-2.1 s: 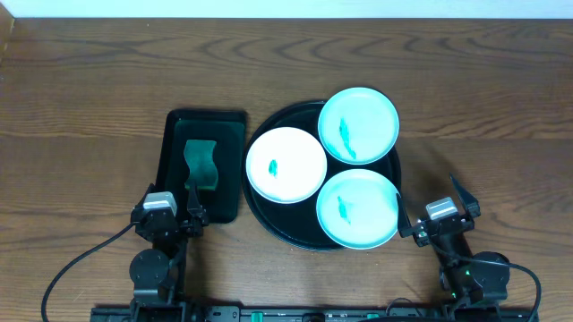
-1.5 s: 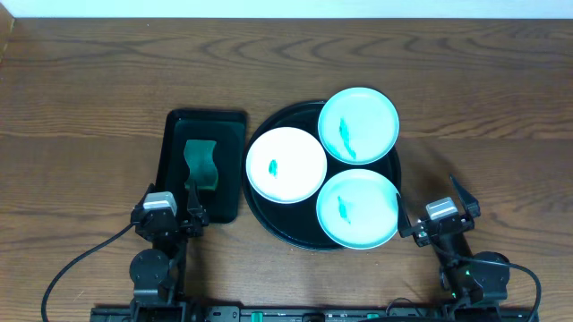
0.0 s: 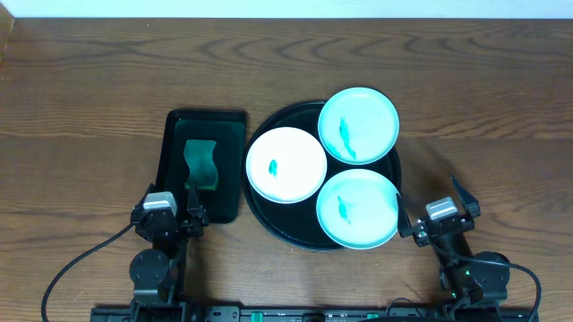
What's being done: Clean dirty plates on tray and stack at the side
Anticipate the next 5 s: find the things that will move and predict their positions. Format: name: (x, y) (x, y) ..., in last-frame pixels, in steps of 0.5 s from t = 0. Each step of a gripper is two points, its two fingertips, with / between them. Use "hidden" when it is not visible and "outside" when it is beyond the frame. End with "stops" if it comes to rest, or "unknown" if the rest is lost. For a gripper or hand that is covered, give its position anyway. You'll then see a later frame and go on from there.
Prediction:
robot's left gripper: (154, 185)/(191, 181) (154, 185)/(191, 181) (154, 185)/(191, 181) (154, 185)/(191, 181) (154, 186)/(192, 181) (158, 187)/(195, 183) (145, 165)/(186, 161) (162, 153)/(200, 146) (198, 162)/(230, 151) (162, 160)/(198, 149) (158, 160)/(194, 149)
robot's right gripper: (398, 194)/(446, 176) (398, 194)/(446, 176) (398, 194)/(446, 176) (403, 189)/(453, 172) (404, 187)/(455, 172) (407, 183)/(460, 169) (401, 150)/(453, 130) (382, 139)/(422, 117) (370, 137)/(400, 132) (327, 156)/(344, 154) (321, 168)/(330, 168)

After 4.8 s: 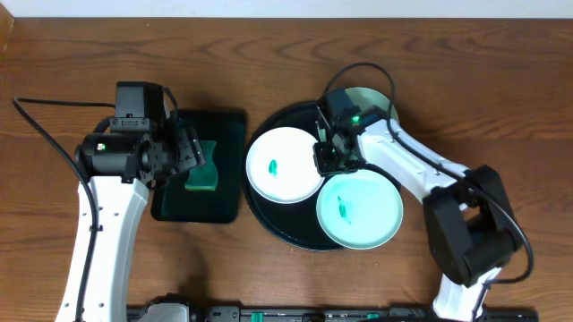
green sponge: (201, 165) (201, 165) (201, 165) (201, 165) (201, 167) (218, 157) (260, 159) (275, 166) (282, 167) (287, 167) (272, 167)
robot's left gripper: (158, 160)/(195, 149) (161, 162)/(197, 151) (173, 170)/(206, 163) (191, 168)/(211, 166) (201, 170)/(203, 170) (199, 147)/(202, 146) (256, 158)/(258, 157) (276, 170)/(278, 170) (275, 166)/(277, 166) (291, 165)/(293, 165) (271, 172)/(273, 172)
robot's right gripper: (320, 169)/(333, 168) (321, 165)/(323, 165) (321, 163)/(321, 163) (321, 163)/(321, 163) (321, 163)/(321, 163) (320, 161)/(320, 161) (323, 166)/(323, 166) stops

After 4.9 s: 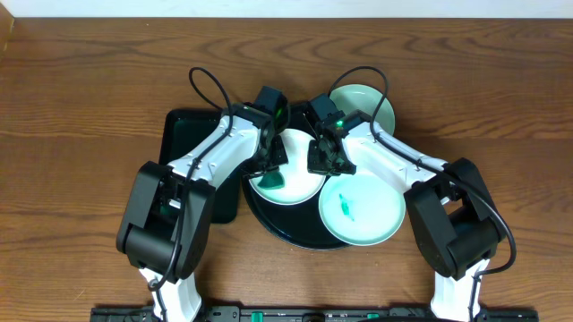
green sponge: (271, 168) (274, 164) (284, 169) (281, 175) (277, 174) (280, 173) (280, 174) (297, 176) (248, 155) (199, 134) (198, 134)
white plate: (286, 166) (286, 167) (286, 168) (286, 168) (286, 167) (286, 167) (287, 166) (287, 168) (290, 168) (292, 168) (301, 145)
robot's left gripper: (267, 171)/(269, 170) (284, 157)/(286, 157) (277, 175)/(279, 175) (276, 173)/(278, 173) (288, 175)/(290, 174) (278, 175)/(280, 175) (275, 173)/(277, 172) (301, 174)/(303, 173) (253, 156)/(255, 155) (193, 128)/(195, 127) (191, 128)/(194, 127)
robot's right gripper: (326, 168)/(326, 168) (326, 168)/(326, 168) (325, 166)/(325, 166) (325, 167)/(325, 167) (325, 167)/(325, 167) (325, 168)/(325, 168) (325, 168)/(325, 168) (326, 167)/(326, 167) (326, 167)/(326, 167) (331, 158)/(331, 158) (340, 138)/(340, 138)

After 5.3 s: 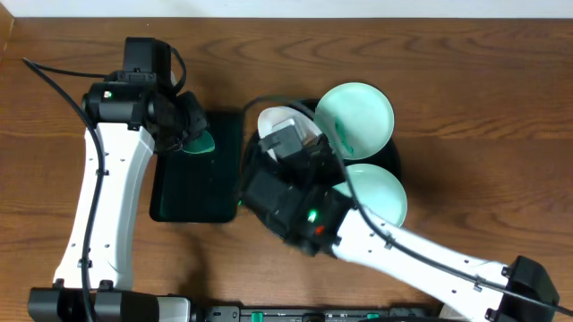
green sponge: (198, 134) (198, 134) (198, 134) (199, 134) (200, 134) (201, 134) (201, 134) (201, 134) (216, 141) (235, 150) (253, 159)
white plate: (293, 136) (299, 139) (375, 134) (436, 134) (440, 153) (441, 158) stops
mint green plate: (364, 203) (364, 203) (364, 203) (364, 203) (364, 203) (364, 203) (362, 204) (359, 206) (343, 201) (324, 195) (304, 188)
robot's left gripper: (192, 128)/(194, 127) (192, 128)/(194, 127) (192, 128)/(194, 127) (193, 129)/(195, 128) (194, 128)/(196, 127) (194, 128)/(196, 127) (194, 128)/(196, 127) (194, 129)/(196, 128) (194, 129)/(196, 128) (201, 138)/(203, 137) (254, 155)/(256, 155)
robot's right gripper: (324, 137)/(324, 137) (326, 138)/(326, 138) (357, 139)/(357, 139) (489, 151)/(489, 151) (480, 171)/(480, 172) (464, 161)/(477, 169) (409, 204)/(418, 208) (398, 209)/(399, 209) (371, 197)/(371, 197) (344, 188)/(344, 188) (343, 187)/(343, 187)

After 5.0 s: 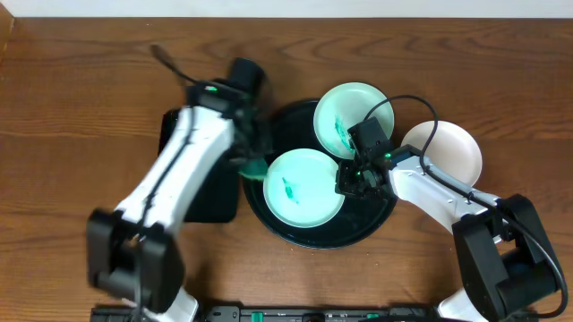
green sponge: (253, 159) (287, 190) (292, 191) (294, 190) (304, 190) (307, 191) (303, 194) (309, 194) (296, 184) (284, 173) (242, 143)
robot's left gripper: (254, 155)/(256, 155) (291, 193)/(293, 193) (305, 183)/(307, 183) (291, 189)/(293, 189) (287, 191)/(289, 190) (310, 189)/(312, 189) (302, 191)/(304, 191) (305, 192)/(307, 192) (298, 192)/(300, 192) (288, 176)/(290, 175) (229, 126)/(231, 125)

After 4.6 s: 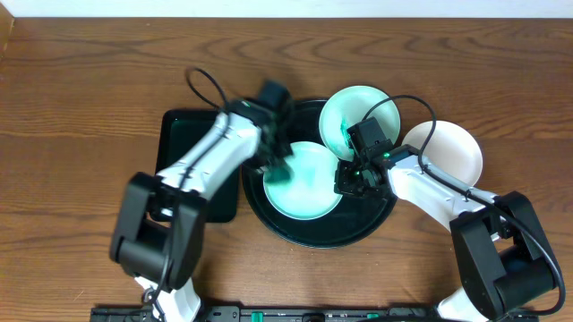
green sponge: (278, 165) (229, 134) (223, 135) (219, 137) stops
mint green plate: (304, 181) (306, 186) (321, 169) (326, 165) (331, 167) (387, 140) (442, 145) (447, 156) (442, 157) stops
robot's left gripper: (272, 162)/(274, 161) (220, 125)/(222, 124) (217, 130)/(220, 129) (215, 130)/(218, 129) stops
robot's right gripper: (342, 187)/(342, 187) (344, 189)/(344, 189) (365, 165)/(365, 165) (350, 160)/(350, 160) (351, 164)/(351, 164) (409, 144)/(409, 144) (503, 164)/(503, 164) (474, 176)/(485, 184) (419, 99)/(449, 102) (385, 109)/(405, 105) (387, 113)/(387, 113)

